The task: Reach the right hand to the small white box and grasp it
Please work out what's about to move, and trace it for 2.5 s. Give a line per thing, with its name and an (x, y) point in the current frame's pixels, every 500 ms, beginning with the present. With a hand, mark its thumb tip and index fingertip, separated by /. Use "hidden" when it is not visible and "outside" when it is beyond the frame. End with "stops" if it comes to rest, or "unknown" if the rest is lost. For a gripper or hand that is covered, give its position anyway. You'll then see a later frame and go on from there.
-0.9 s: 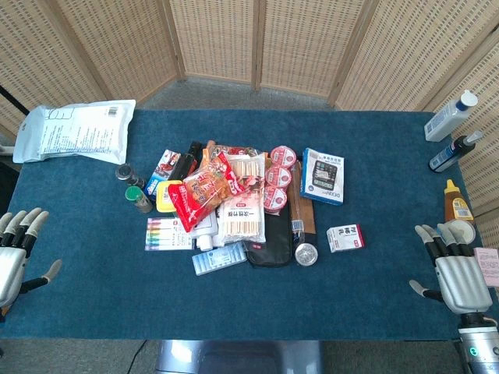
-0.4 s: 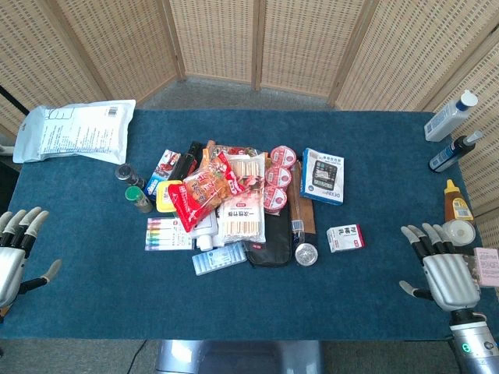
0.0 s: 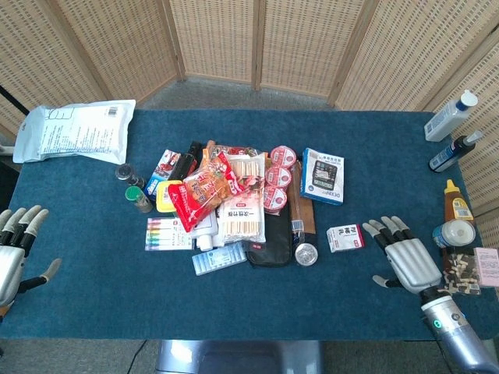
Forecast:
small white and red box: (345, 238) (345, 238) (345, 238) (345, 243) (345, 243) (339, 224)
right robot hand: (373, 277)/(363, 224) (346, 266)/(327, 218) (349, 259)/(333, 213) (351, 259)/(338, 214) (350, 259)/(344, 226) (344, 242)/(338, 208)

